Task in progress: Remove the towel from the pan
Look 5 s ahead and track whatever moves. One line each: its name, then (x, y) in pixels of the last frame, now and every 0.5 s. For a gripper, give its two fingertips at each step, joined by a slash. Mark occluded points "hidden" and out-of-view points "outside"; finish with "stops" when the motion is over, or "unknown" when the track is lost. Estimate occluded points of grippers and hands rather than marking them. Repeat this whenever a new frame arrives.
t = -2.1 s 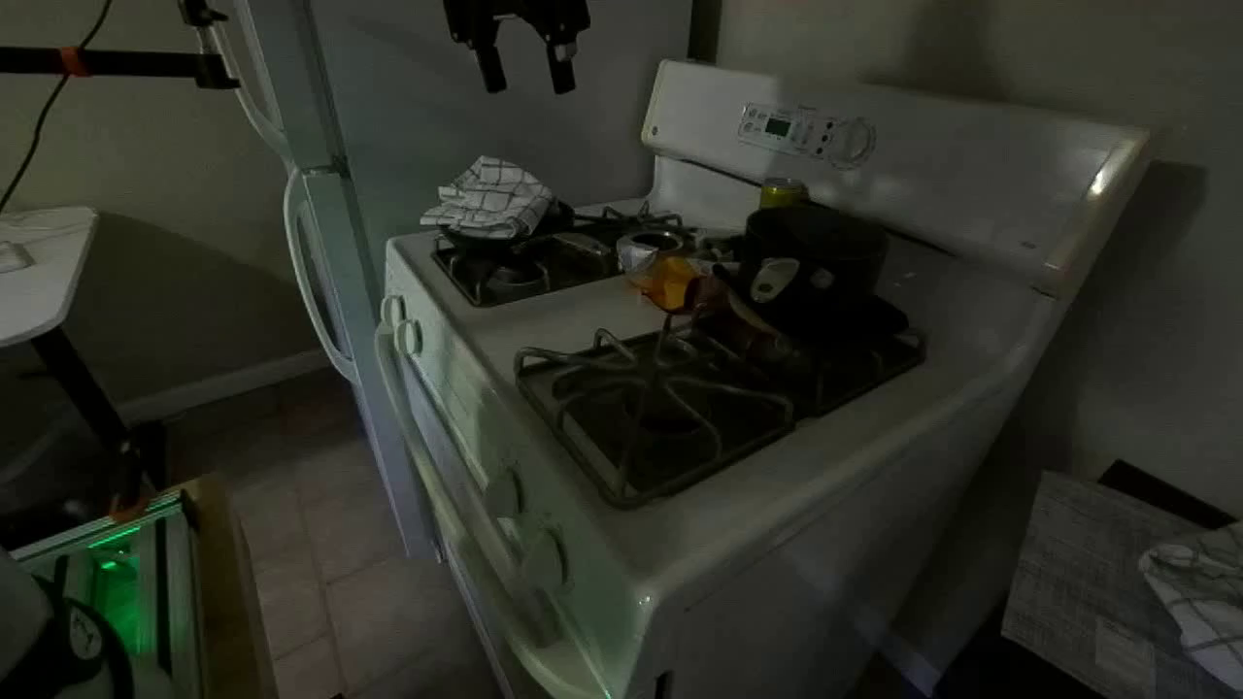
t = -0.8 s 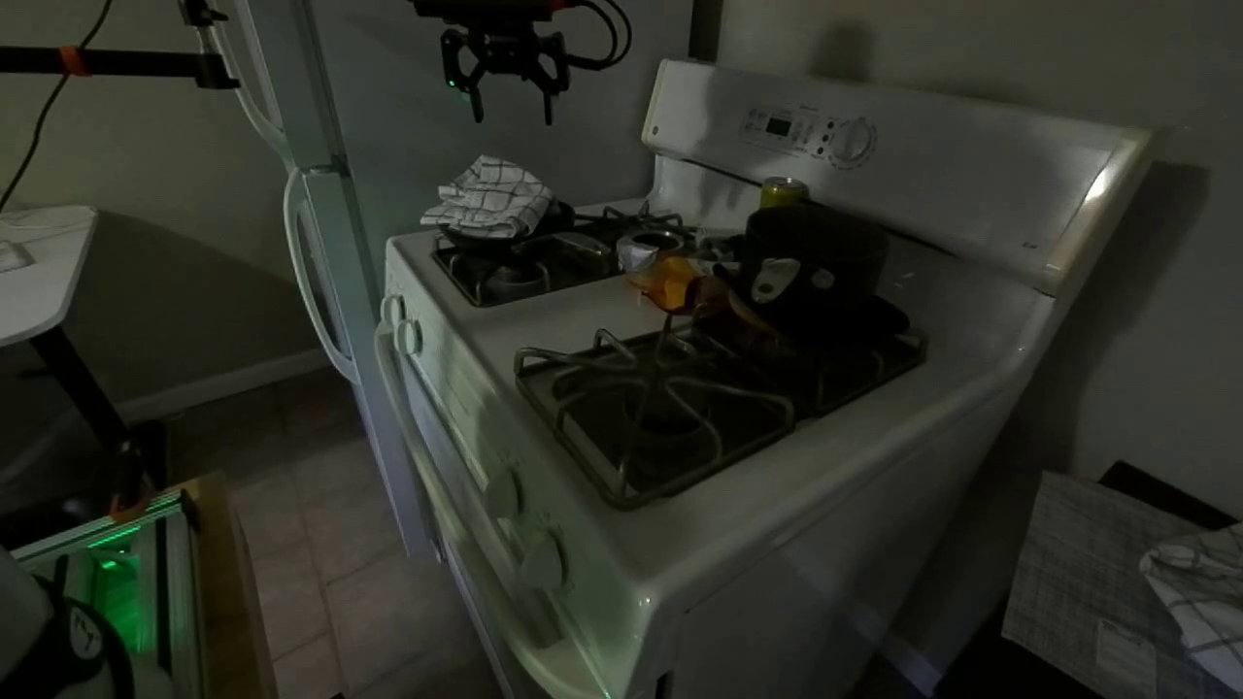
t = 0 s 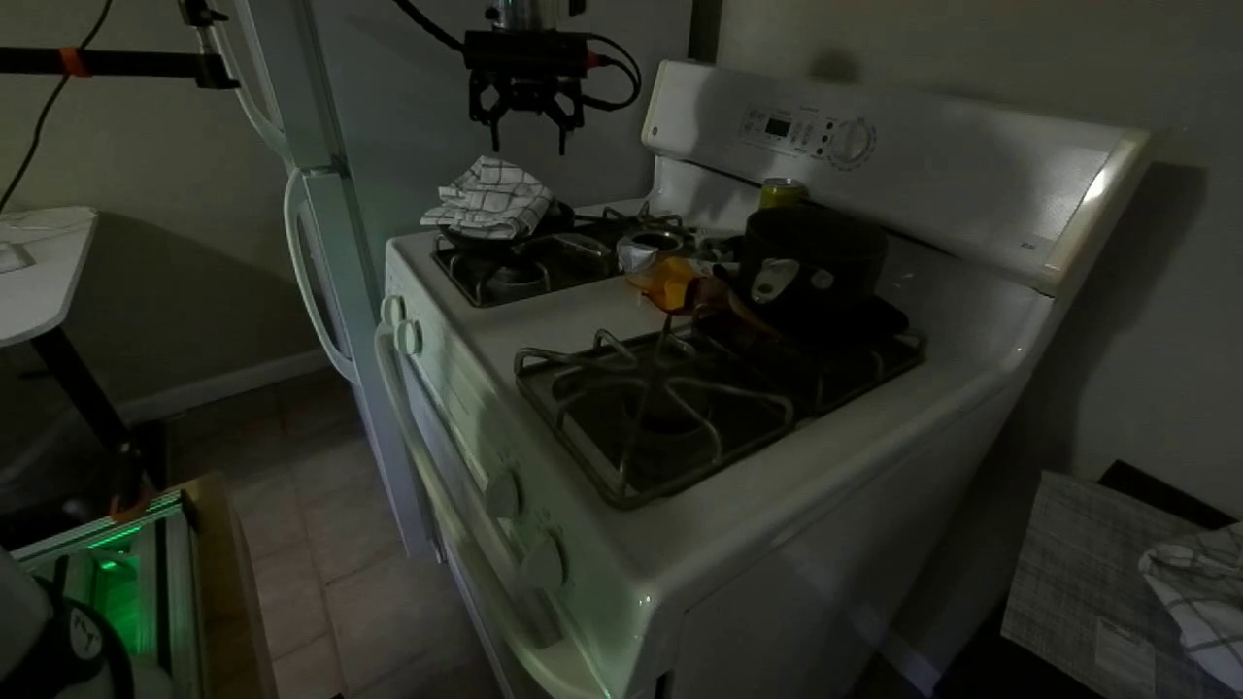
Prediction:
white checkered towel: (489, 200) (489, 200) (489, 200) (490, 200) (491, 194) (495, 174) (496, 176) (493, 193) stops
gripper: (561, 152)/(501, 150) (551, 167)/(495, 160) (541, 181)/(487, 174) (533, 187)/(503, 185) (521, 164)/(520, 164) (534, 121)/(532, 121) (524, 126)/(523, 126) (496, 141)/(474, 136) (548, 174)/(493, 149) (545, 220)/(494, 190) (537, 223)/(499, 198)

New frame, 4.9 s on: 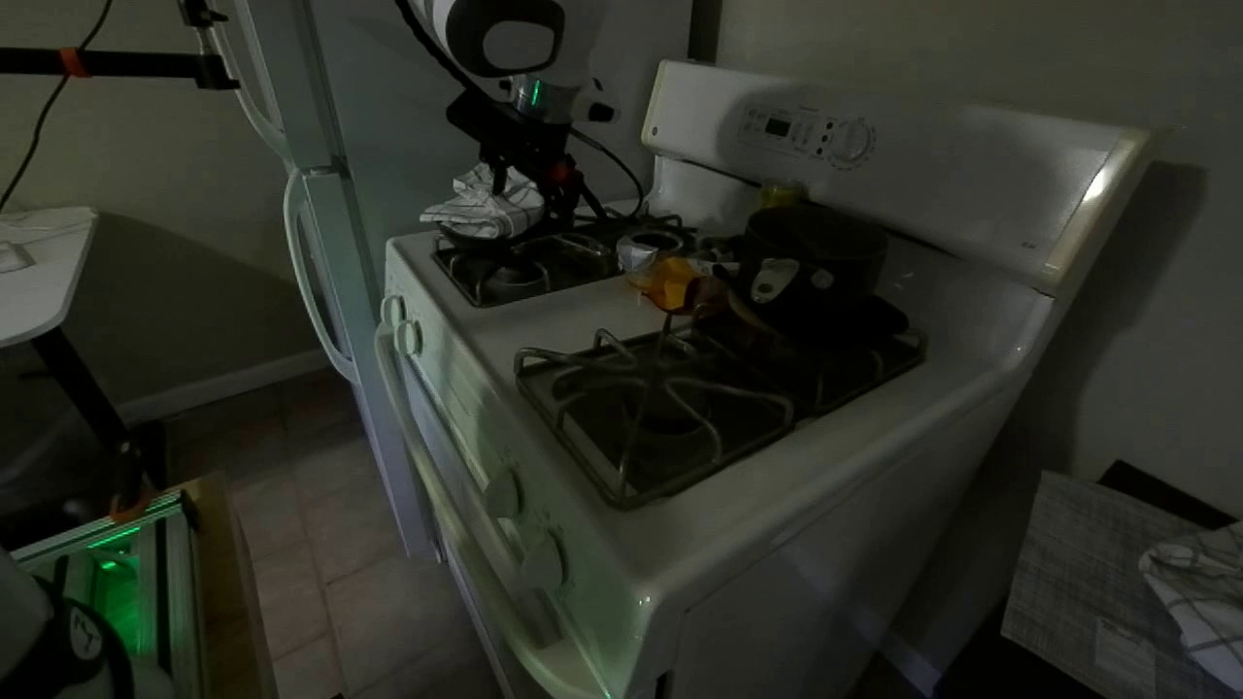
white checkered towel: (491, 202) (490, 203) (494, 197) (502, 184) (547, 129) (565, 135) (599, 183) (622, 203) (627, 208) stops
gripper: (546, 225)/(500, 195) (519, 212)/(501, 200) (512, 191)/(508, 188) (518, 173)/(514, 170) (559, 105)/(557, 100) (578, 117)/(576, 113) (613, 175)/(611, 172) (644, 197)/(642, 194) (652, 207)/(649, 205) (658, 211)/(646, 203) (672, 160)/(637, 144)

